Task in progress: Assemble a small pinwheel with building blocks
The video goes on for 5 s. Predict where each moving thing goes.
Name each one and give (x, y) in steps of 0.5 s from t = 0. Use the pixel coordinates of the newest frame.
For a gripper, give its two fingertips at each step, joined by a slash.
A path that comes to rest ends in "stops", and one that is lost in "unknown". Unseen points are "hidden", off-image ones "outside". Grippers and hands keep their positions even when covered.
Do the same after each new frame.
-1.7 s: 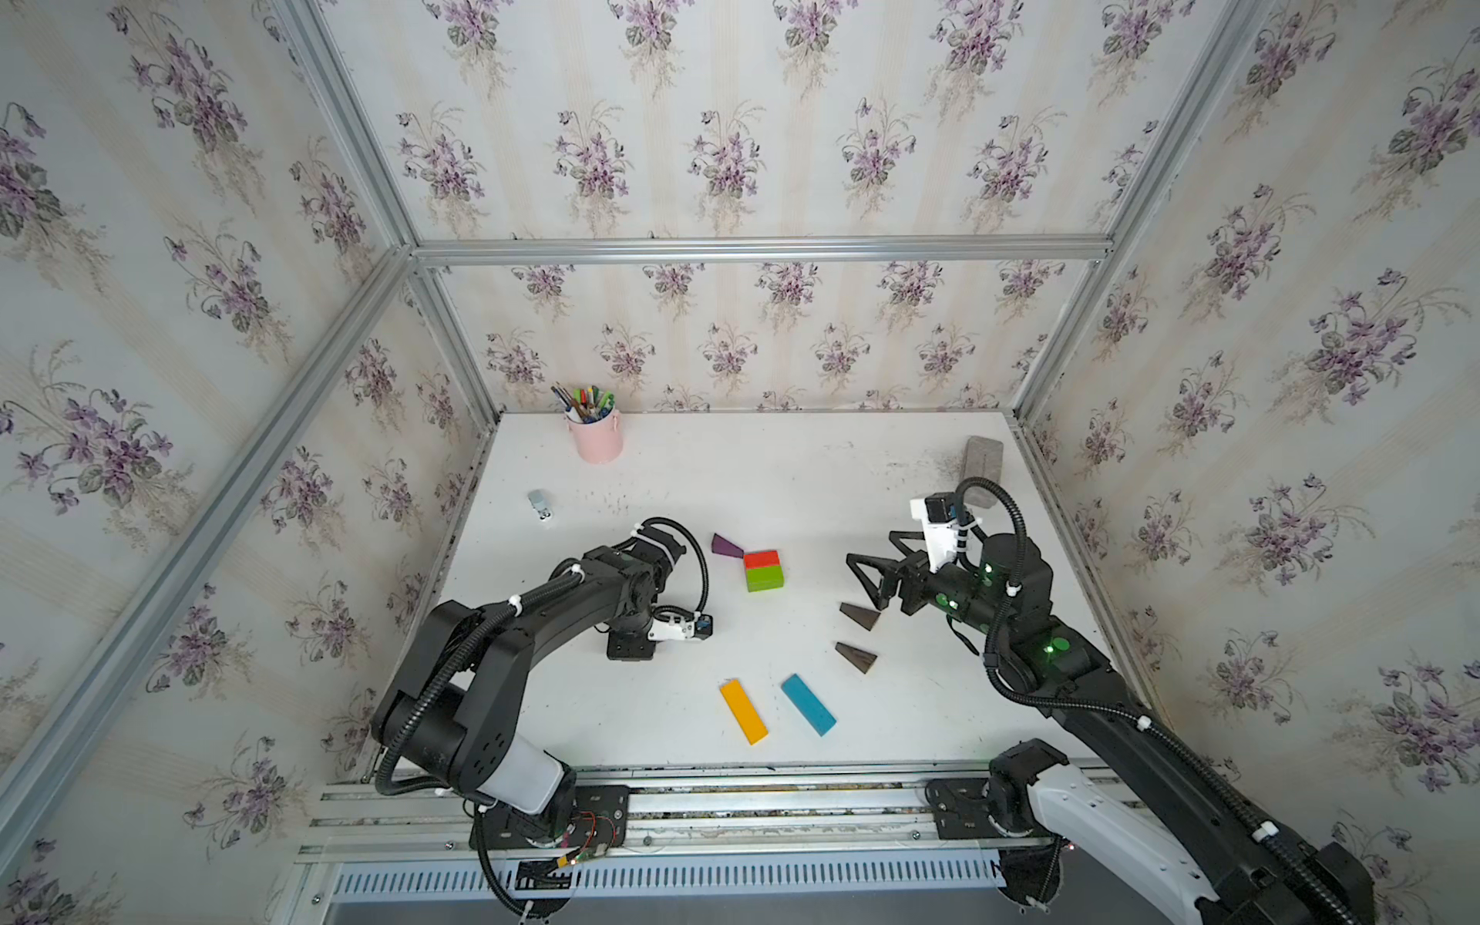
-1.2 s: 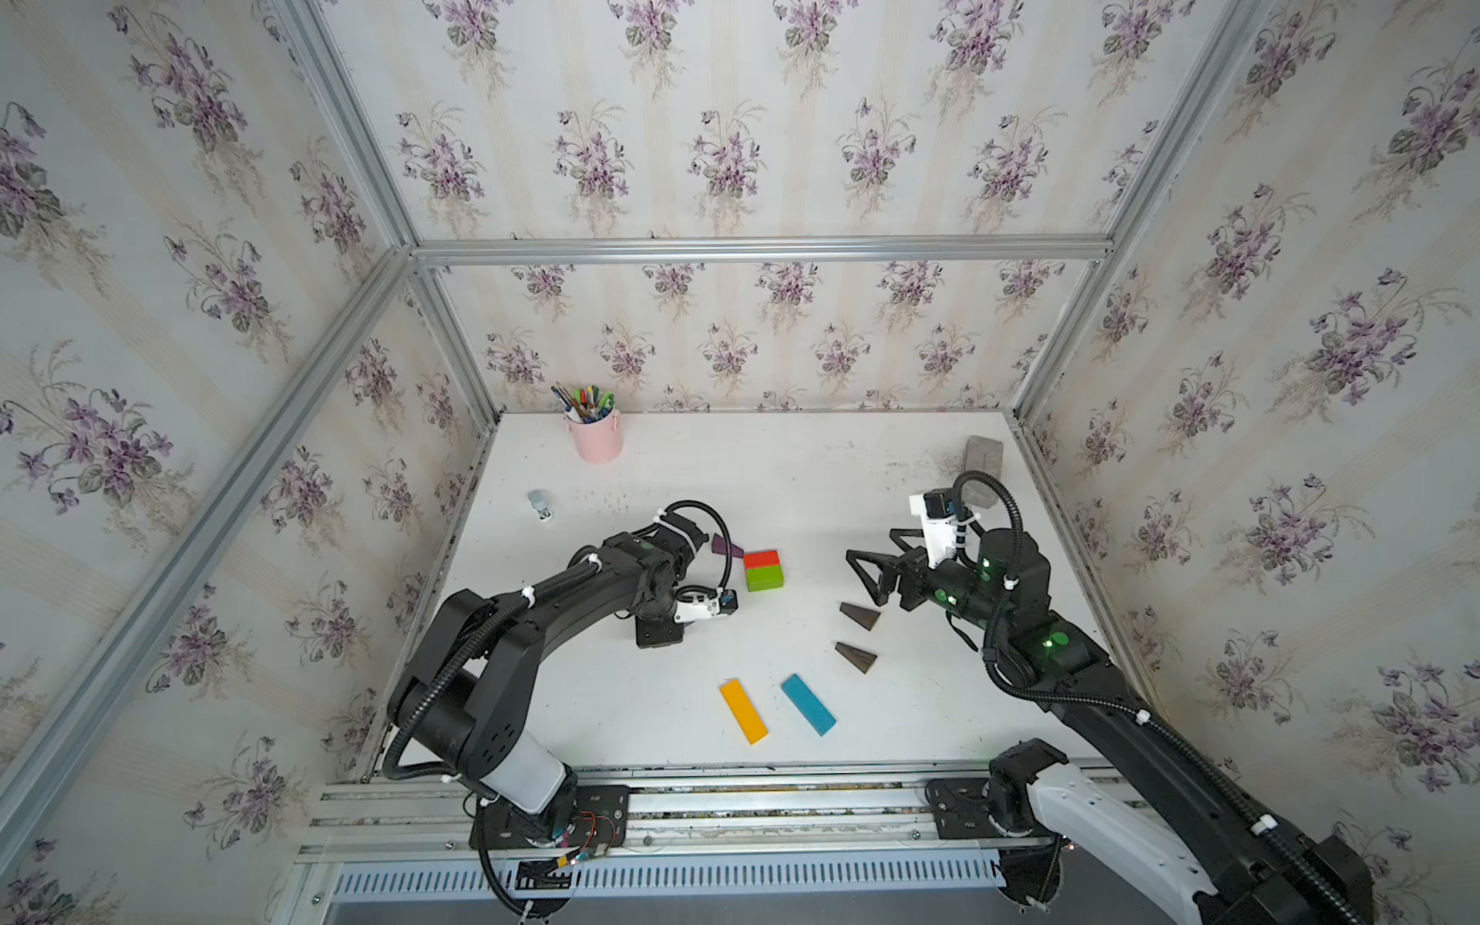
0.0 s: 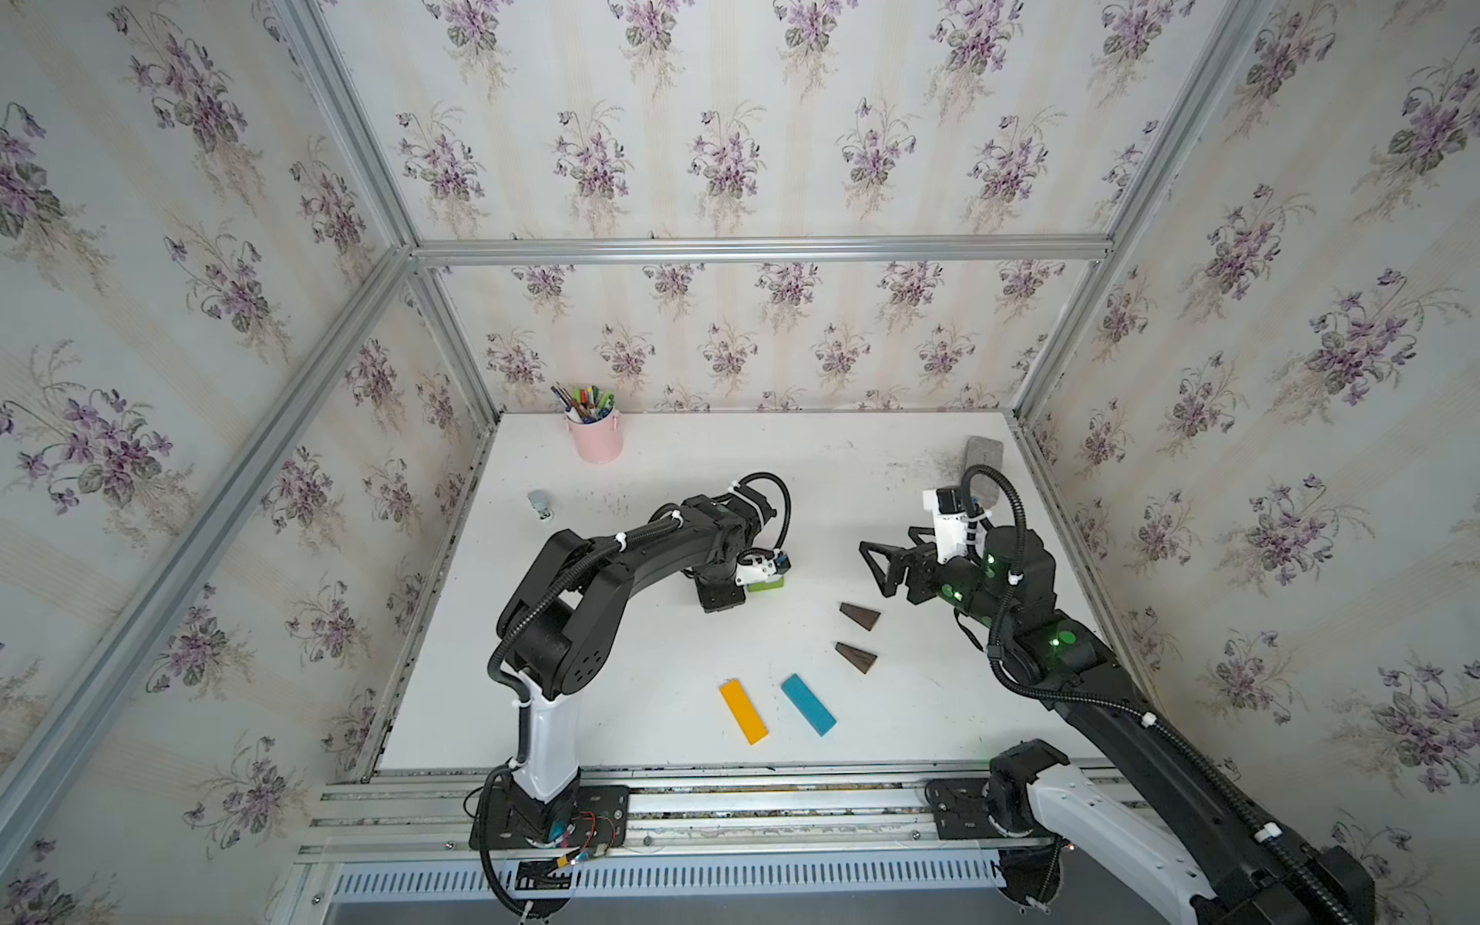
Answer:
left gripper: (742, 601)/(738, 585) (744, 600)/(739, 583) (746, 599)/(740, 582) (746, 599)/(740, 580) (734, 589)/(730, 570) (725, 574)/(717, 558) (746, 616)/(728, 602) (752, 619)/(733, 611) (747, 618)/(728, 613) stops
right gripper: (860, 543)/(909, 530) (860, 545)/(909, 530) (861, 546)/(910, 530) (863, 546)/(911, 530) (863, 540)/(913, 524) (873, 521)/(919, 524) (876, 545)/(901, 535) (868, 548)/(887, 532) (875, 583)/(891, 567) (883, 622)/(896, 607) (873, 622)/(882, 605)

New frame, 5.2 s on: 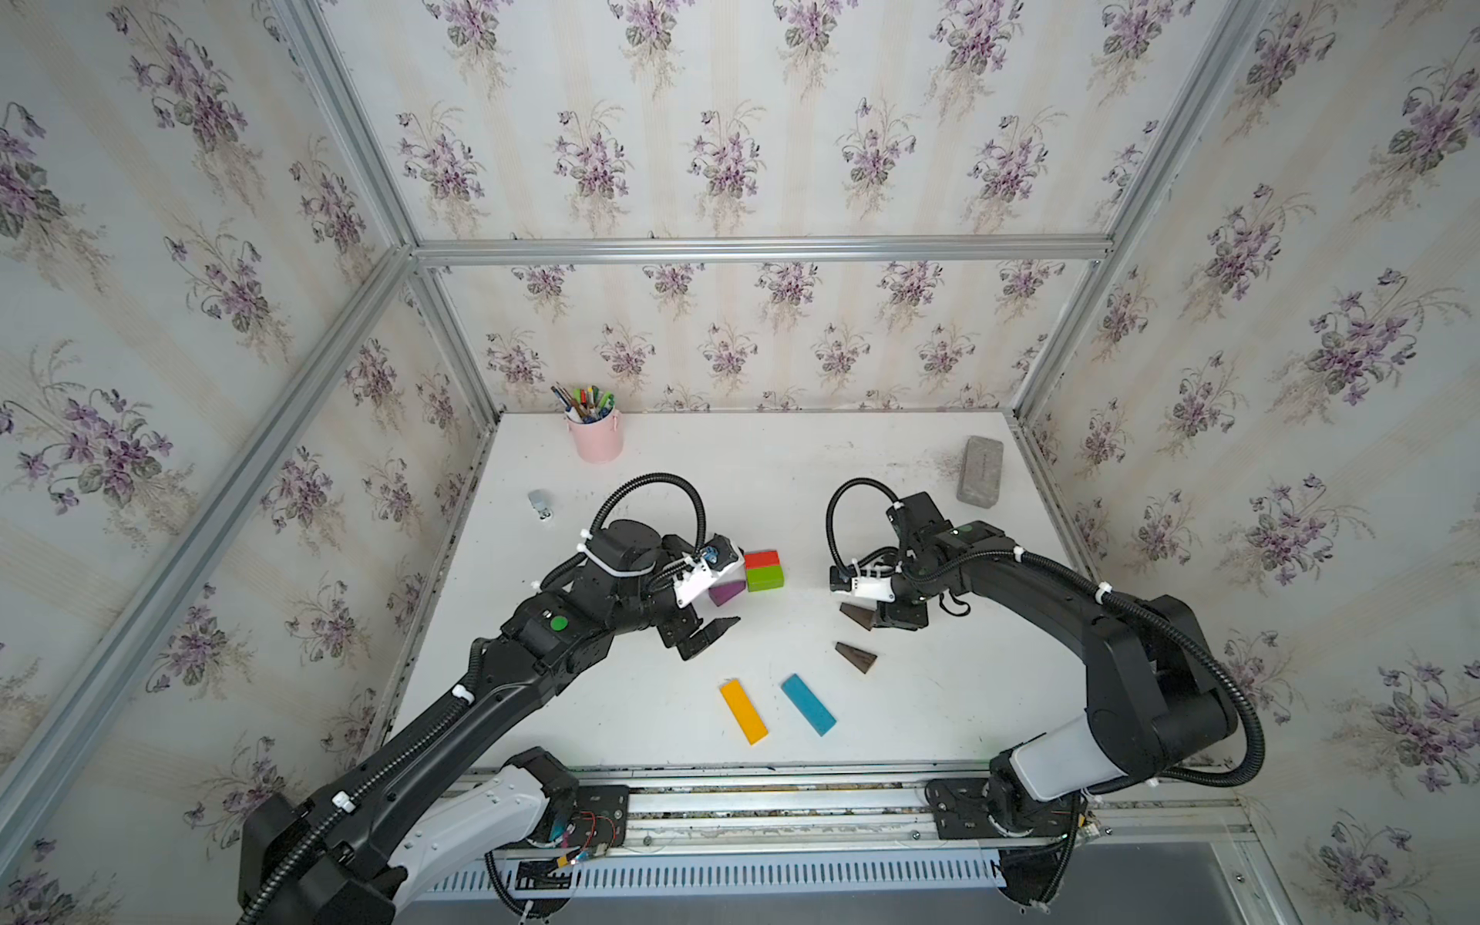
brown wedge block: (860, 615) (860, 615) (860, 615) (860, 615) (849, 587) (827, 549) (814, 529) (803, 527) (800, 537) stops
left gripper: (740, 617)/(721, 615) (740, 617)/(721, 615) (740, 617)/(721, 615) (740, 617)/(721, 615) (738, 617)/(721, 615) (723, 614)/(709, 604) (716, 608)/(702, 596) stops
right gripper: (869, 624)/(876, 606) (865, 629)/(872, 608) (863, 627)/(870, 608) (863, 624)/(869, 608) (853, 597)/(858, 580) (835, 556)/(836, 540) (823, 536)/(820, 519) (813, 534)/(806, 519) (811, 544)/(804, 528) stops

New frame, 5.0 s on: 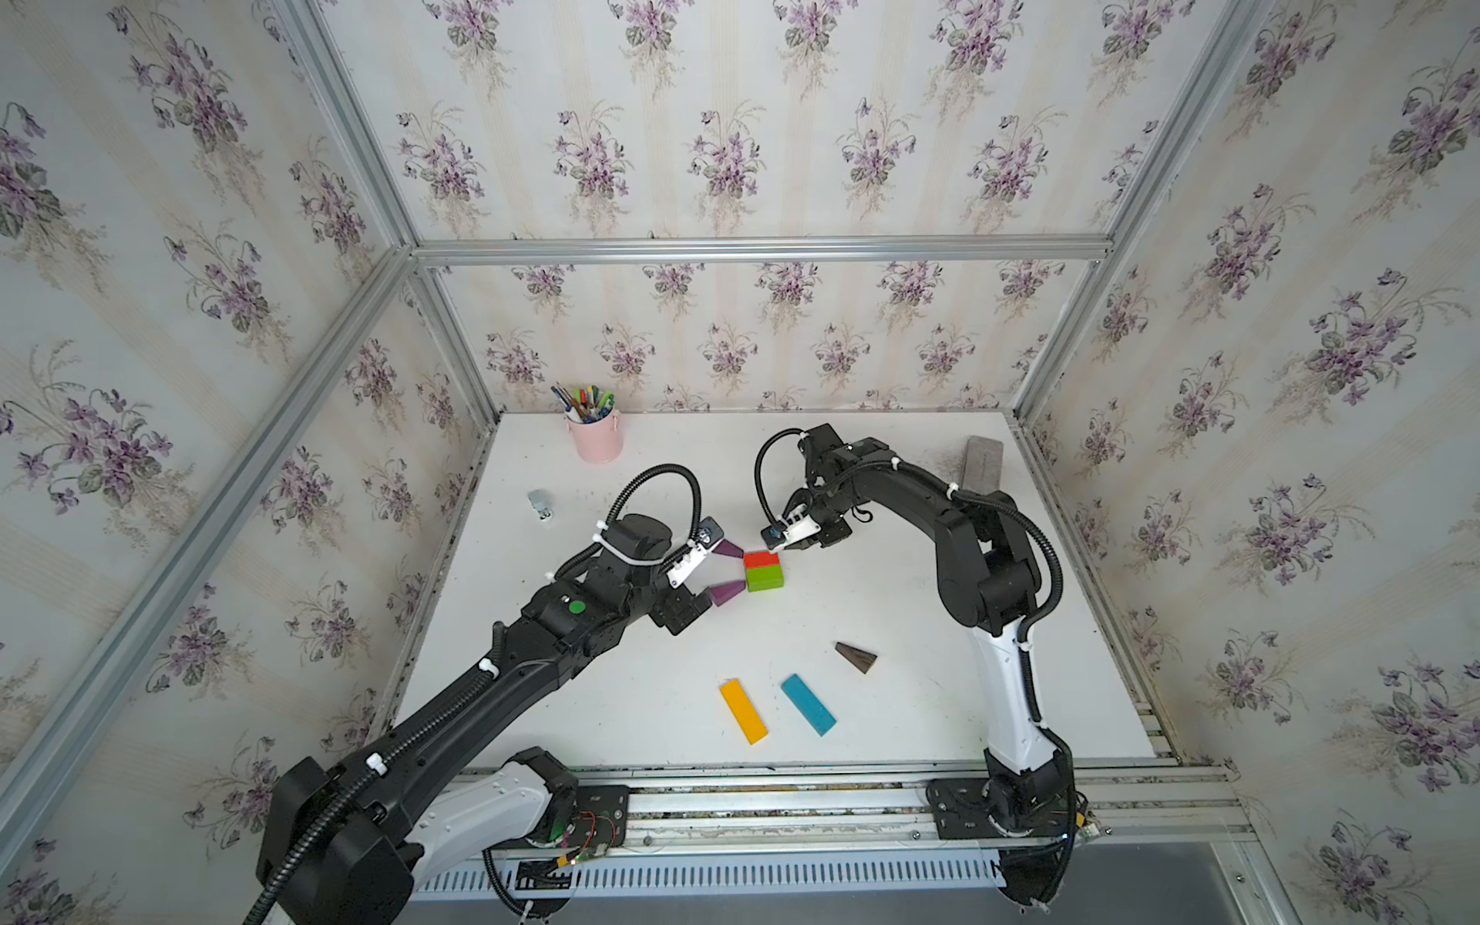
left gripper: (712, 604)/(698, 592) (712, 604)/(698, 592) (712, 604)/(698, 592) (712, 604)/(698, 592) (717, 550)/(705, 541) (721, 557)/(710, 546) (724, 551)/(714, 540) stops
right gripper: (807, 546)/(800, 532) (807, 546)/(800, 532) (809, 548)/(800, 528) (812, 548)/(802, 525) (812, 539)/(816, 520) (819, 525)/(837, 518) (821, 527)/(841, 522) (823, 529)/(844, 525) (823, 528)/(844, 525) (831, 527)/(849, 522) (840, 532)/(851, 519)

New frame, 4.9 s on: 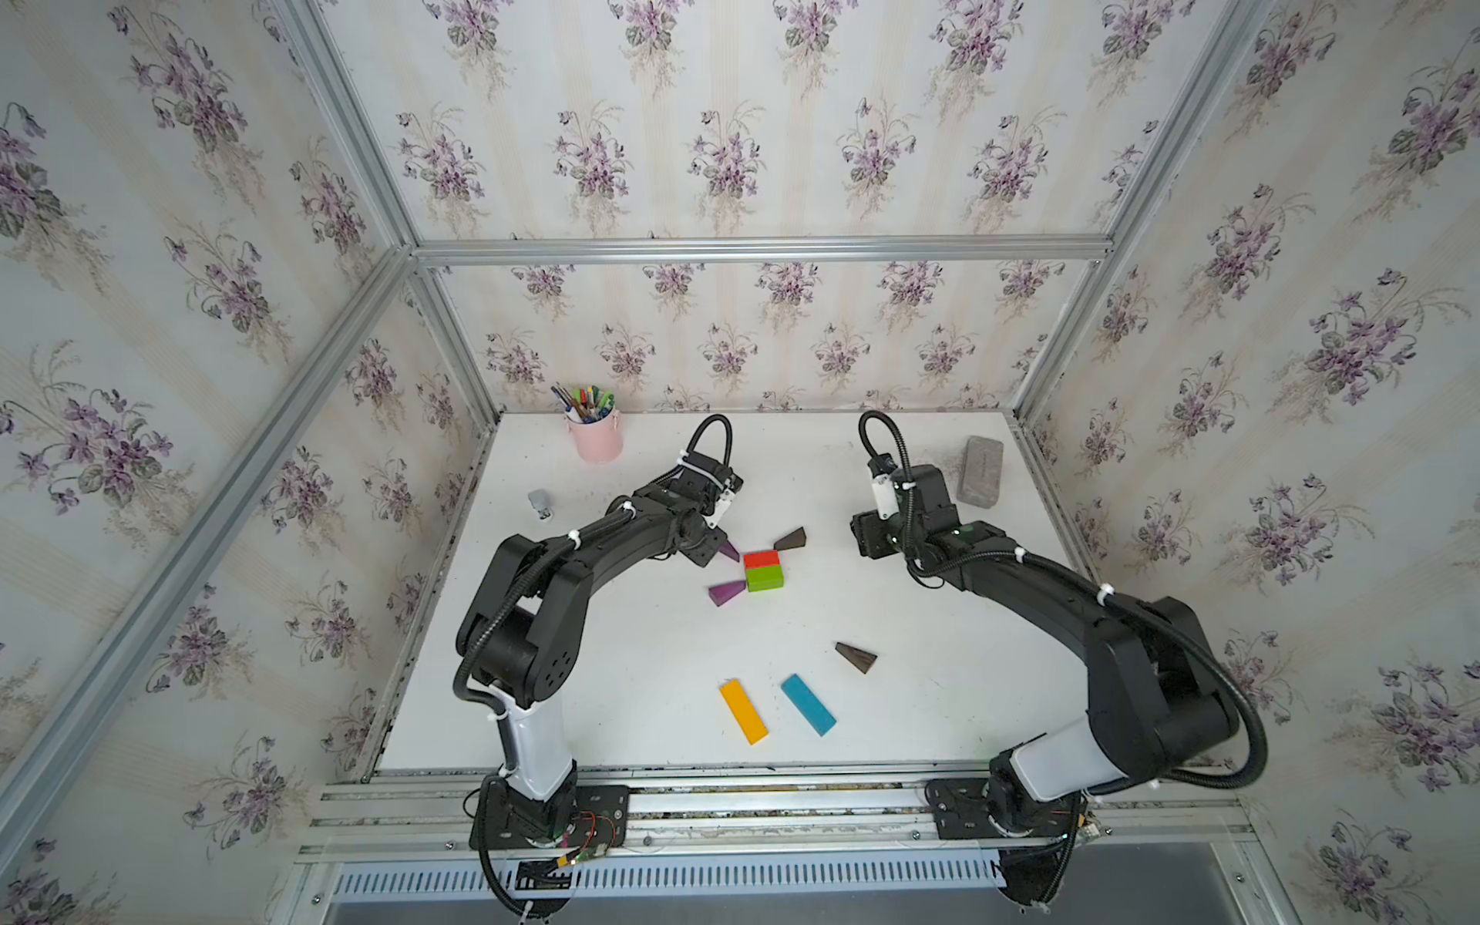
left gripper: (726, 541)/(715, 532) (715, 539)/(705, 530) (724, 552)/(714, 539) (728, 555)/(717, 541) (728, 553)/(717, 539) (726, 560)/(715, 546) (733, 608)/(713, 599) (733, 632)/(709, 625) stops
right gripper: (851, 527)/(863, 516) (809, 543)/(819, 527) (804, 545)/(810, 526) (801, 542)/(806, 522) (800, 536)/(807, 518) (835, 530)/(844, 516) (838, 581)/(852, 567) (857, 641)/(874, 626) (865, 668)/(880, 651) stops

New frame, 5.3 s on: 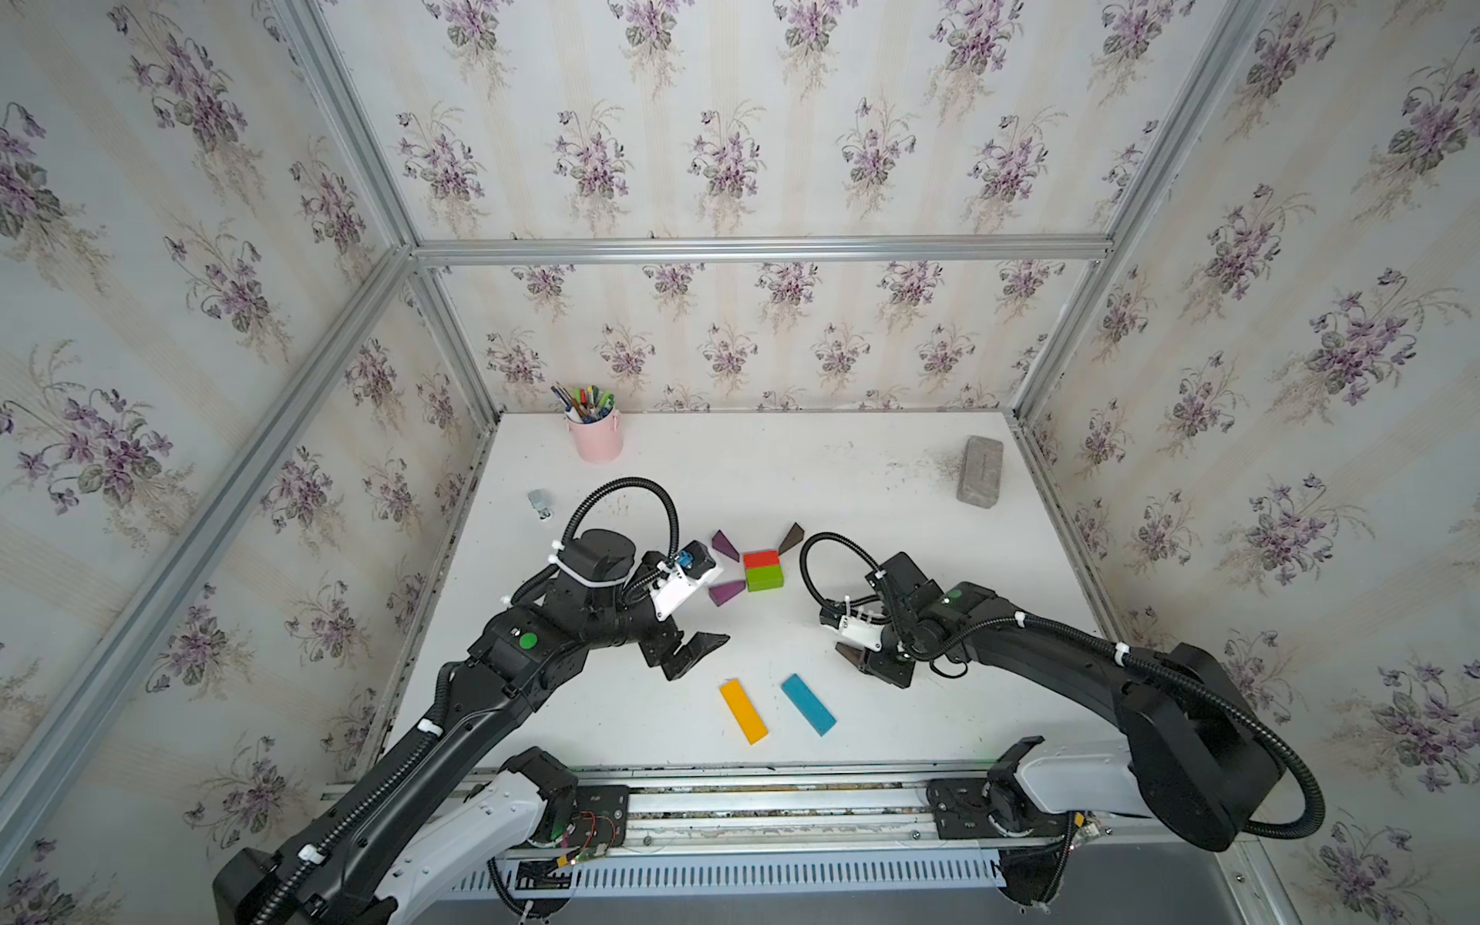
brown wedge block: (856, 657) (856, 657) (845, 643) (818, 595) (816, 585) (816, 578) stops
left gripper: (728, 636)/(705, 631) (728, 636)/(705, 631) (727, 634)/(705, 630) (720, 623)/(699, 618) (716, 618)/(696, 615) (712, 615)/(694, 613) (712, 615)/(694, 613) (712, 615)/(694, 613) (712, 615)/(694, 613) (709, 613)/(687, 613) (703, 617)/(670, 613)
right gripper: (858, 668)/(869, 650) (858, 666)/(867, 652) (847, 655)/(857, 639) (820, 607)/(830, 591) (821, 595)/(827, 579) (823, 588)/(825, 571) (817, 590)/(819, 573) (812, 590)/(814, 571) (818, 592)/(820, 569) (833, 561)/(851, 549) (800, 638)/(821, 624)

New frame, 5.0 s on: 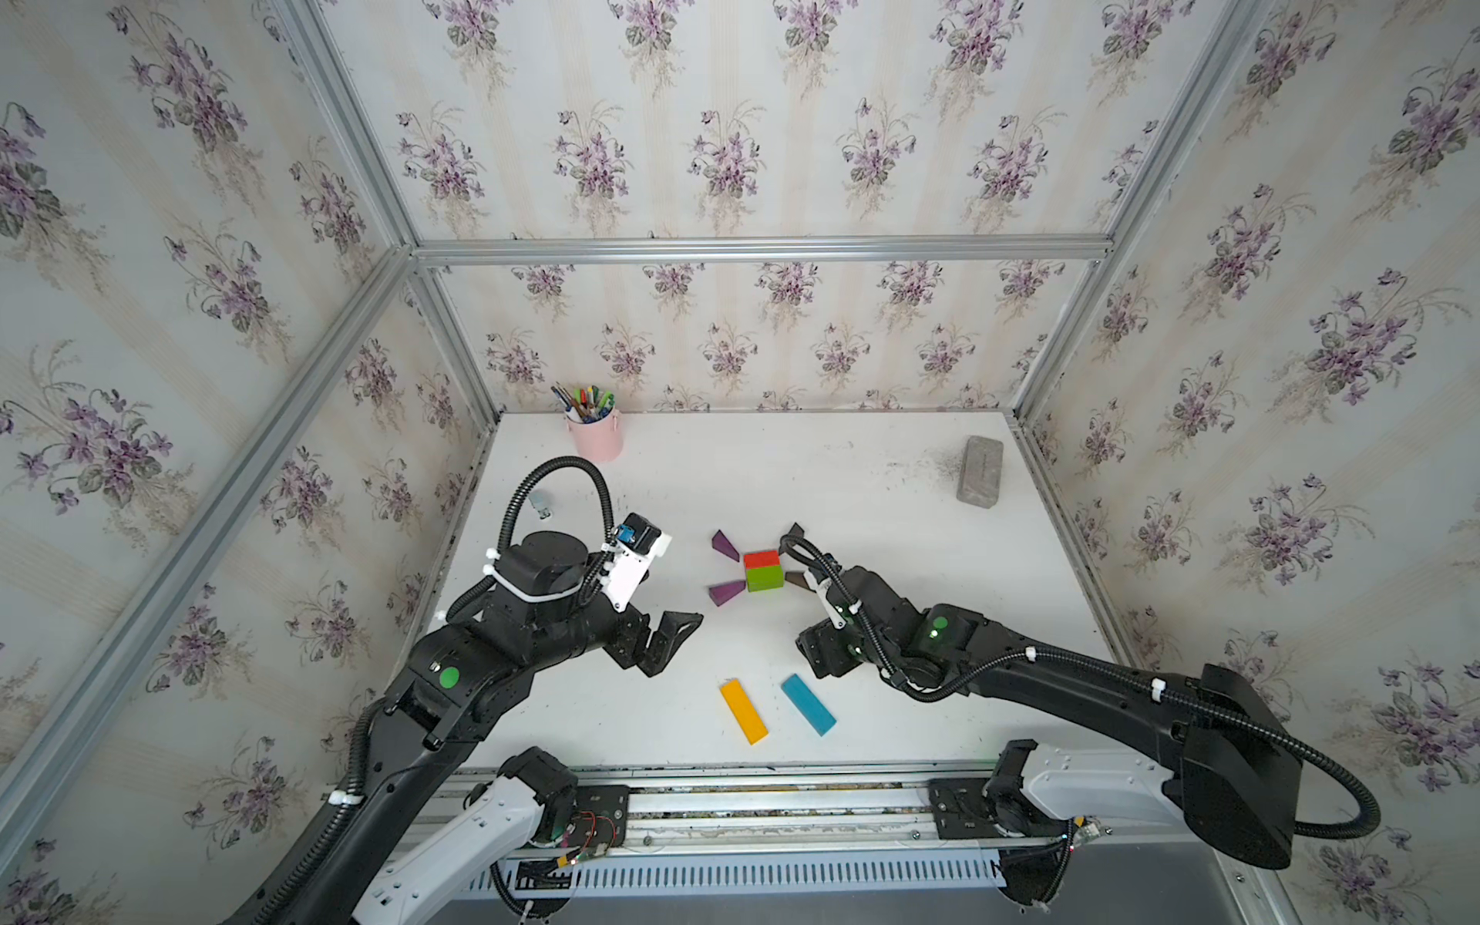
blue rectangular block: (807, 703) hidden hidden hidden (782, 647) (779, 641) (779, 634) (775, 624) stops
left gripper: (703, 617)/(668, 613) (680, 633)/(638, 628) (673, 640)/(629, 635) (667, 627)/(625, 626) (659, 610)/(621, 614) (657, 621)/(618, 621) stops
right gripper: (798, 643)/(819, 629) (790, 699)/(815, 685) (790, 710)/(814, 698) (781, 684)/(805, 674) (769, 652)/(794, 644) (763, 636)/(788, 632) (763, 629)/(788, 624) (758, 620)/(785, 615) stops

